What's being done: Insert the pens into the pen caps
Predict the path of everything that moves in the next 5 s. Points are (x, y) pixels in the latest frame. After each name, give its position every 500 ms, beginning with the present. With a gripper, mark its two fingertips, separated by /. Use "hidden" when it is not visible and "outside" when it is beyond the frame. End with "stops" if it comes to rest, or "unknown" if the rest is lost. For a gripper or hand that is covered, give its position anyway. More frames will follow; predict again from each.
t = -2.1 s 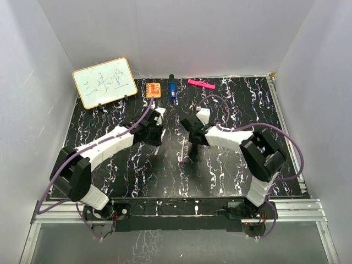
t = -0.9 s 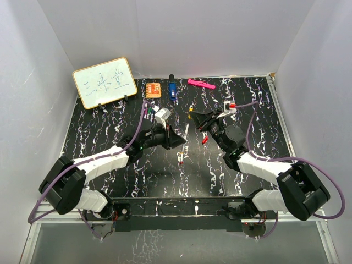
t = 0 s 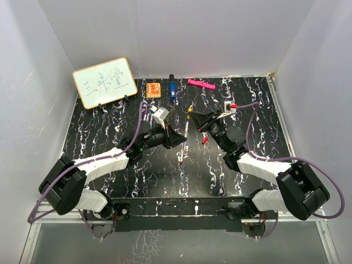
yellow pen cap: (189, 113) (188, 114) (187, 113) (187, 112) (187, 112) (186, 112) (186, 114) (185, 115) (184, 117) stops
robot's left gripper: (186, 139)/(187, 139) (186, 138)/(186, 138) (185, 137)/(186, 137) (184, 140)/(185, 140) (184, 139)/(185, 139) (184, 138)/(185, 138) (184, 137)/(185, 138) (184, 137)/(185, 137) (184, 134)/(185, 134) (183, 133)/(184, 133) (181, 131)/(182, 131)
robot's right gripper: (190, 111)/(191, 111) (188, 112)/(190, 112) (187, 114)/(188, 114) (187, 111)/(189, 110) (187, 110)/(188, 109) (187, 110)/(188, 110) (187, 112)/(188, 112) (185, 113)/(187, 113) (184, 116)/(185, 115) stops

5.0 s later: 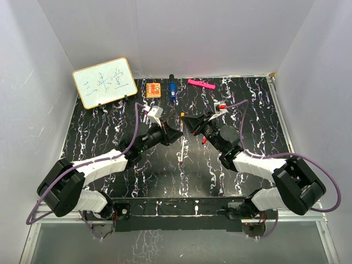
white pen with yellow end: (181, 130) (175, 121) (168, 110) (178, 121) (181, 126) (181, 126) (179, 124) (176, 124) (170, 125) (165, 122) (158, 120)
yellow pen cap: (182, 117) (174, 108) (165, 97) (177, 108) (181, 112) (181, 112) (180, 110) (176, 110) (170, 112) (168, 111) hidden
robot's left gripper: (181, 131)/(182, 131) (174, 109)/(174, 109) (169, 112)/(170, 112) (178, 123)/(179, 124) (182, 129)/(182, 129) (181, 127)/(182, 128) (179, 124)/(179, 125) (178, 124)/(179, 124) (171, 124)/(172, 124) (165, 122)/(166, 122) (159, 121)/(159, 121)
robot's right gripper: (182, 117)/(183, 117) (175, 137)/(176, 137) (175, 130)/(187, 126) (174, 111)/(186, 105) (176, 110)/(180, 109) (176, 110)/(178, 110) (175, 109)/(176, 108) (173, 108)/(174, 108) (169, 108)/(178, 105) (177, 105)/(195, 103) (182, 112)/(201, 111)

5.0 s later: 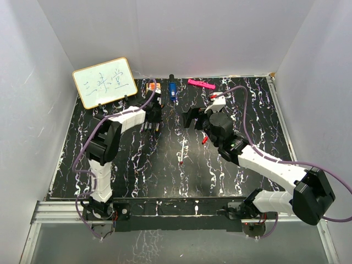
white pen with red end: (182, 151) (182, 151) (182, 151) (182, 151) (182, 151) (181, 151) (178, 150) (176, 149) (173, 148) stops
robot's left gripper: (158, 121)/(159, 121) (156, 120)/(158, 120) (154, 119)/(159, 119) (156, 115)/(162, 115) (173, 144)/(180, 147) (174, 149)/(184, 153) (174, 149)/(182, 152) (171, 148)/(176, 150) (171, 149)/(176, 151) (172, 150)/(172, 151) (171, 150)/(172, 151)
robot's right gripper: (182, 113)/(201, 111) (182, 114)/(202, 112) (184, 114)/(203, 114) (190, 116)/(210, 117) (213, 114)/(226, 119) (211, 117)/(224, 123) (210, 118)/(224, 124) (209, 118)/(223, 124) (209, 118)/(222, 124) (209, 119)/(221, 124) (210, 126)/(221, 131)

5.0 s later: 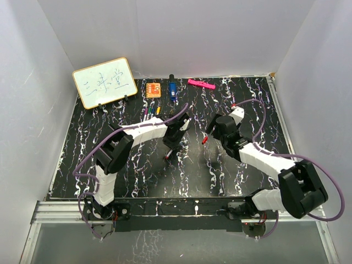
white pen with red end: (173, 148) (169, 150) (165, 147) (161, 143) (158, 139) (159, 137) (166, 139) (178, 141) (188, 141) (192, 139) (193, 137)
red pen cap: (205, 140) (205, 140) hidden hidden hidden hidden hidden (197, 117) (197, 115) stops
robot's left gripper: (171, 150)/(172, 151) (168, 150)/(169, 151) (161, 146)/(162, 146) (158, 141)/(159, 141) (158, 138)/(159, 139) (158, 137)/(158, 137) (161, 144)/(162, 144) (176, 146)/(177, 146) (188, 144)/(189, 144) (193, 139)/(194, 140) (193, 139)/(194, 140)
robot's right gripper: (210, 126)/(221, 131) (204, 135)/(214, 138) (203, 135)/(212, 138) (203, 138)/(211, 140) (203, 138)/(208, 140) (202, 141)/(204, 141) (203, 129)/(205, 129) (199, 119)/(200, 119) (197, 113)/(198, 113) stops

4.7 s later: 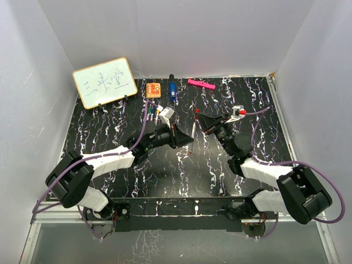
white pen with red end: (193, 137) (193, 137) (192, 137) (192, 137) (191, 137) (191, 138) (190, 136) (190, 133) (190, 130) (188, 128) (183, 123)
red pen cap: (196, 114) (195, 115) (195, 115) (194, 116) (193, 117) (193, 117) (192, 119) (191, 118) (190, 115) (188, 113) (182, 109)
robot's left gripper: (193, 139)/(194, 140) (193, 139)/(194, 140) (193, 139)/(193, 140) (193, 139)/(193, 140) (192, 139)/(193, 139) (191, 139)/(192, 139) (190, 137)/(191, 137) (190, 134)/(190, 135) (192, 129)/(192, 129) (188, 126)/(189, 126) (184, 124)/(184, 124)
robot's right gripper: (197, 112)/(198, 112) (196, 113)/(197, 112) (195, 113)/(197, 113) (194, 114)/(196, 114) (193, 115)/(194, 115) (193, 116)/(194, 116) (192, 117)/(194, 117) (191, 117)/(192, 117) (190, 114)/(192, 114) (186, 112)/(188, 112) (182, 113)/(184, 113)

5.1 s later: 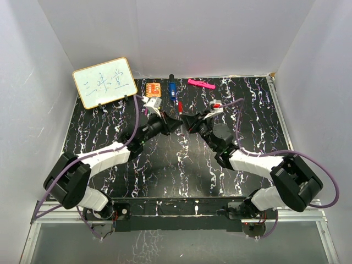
white pen with red end: (182, 120) (173, 103) (168, 109) (176, 120) (178, 121) (179, 122) (178, 121) (177, 120) (177, 128) (177, 134) (177, 130)
red pen cap: (180, 107) (170, 89) (167, 96) (178, 106) (180, 108) (181, 108) (180, 107) (179, 106) (176, 115) (175, 120) (177, 116)
robot's left gripper: (182, 121)/(182, 121) (174, 103)/(174, 103) (169, 110)/(170, 110) (176, 121)/(177, 121) (180, 123)/(180, 124) (180, 124)/(180, 124) (178, 122)/(178, 122) (177, 120)/(178, 120) (175, 118)/(176, 119) (165, 101)/(165, 101) (162, 119)/(168, 122)
robot's right gripper: (181, 115)/(182, 115) (179, 135)/(180, 135) (179, 127)/(191, 125) (176, 106)/(188, 103) (176, 107)/(183, 105) (178, 106)/(179, 106) (176, 106)/(177, 106) (174, 107)/(176, 106) (173, 107)/(174, 106) (172, 132)/(174, 131) (177, 114)/(178, 114)

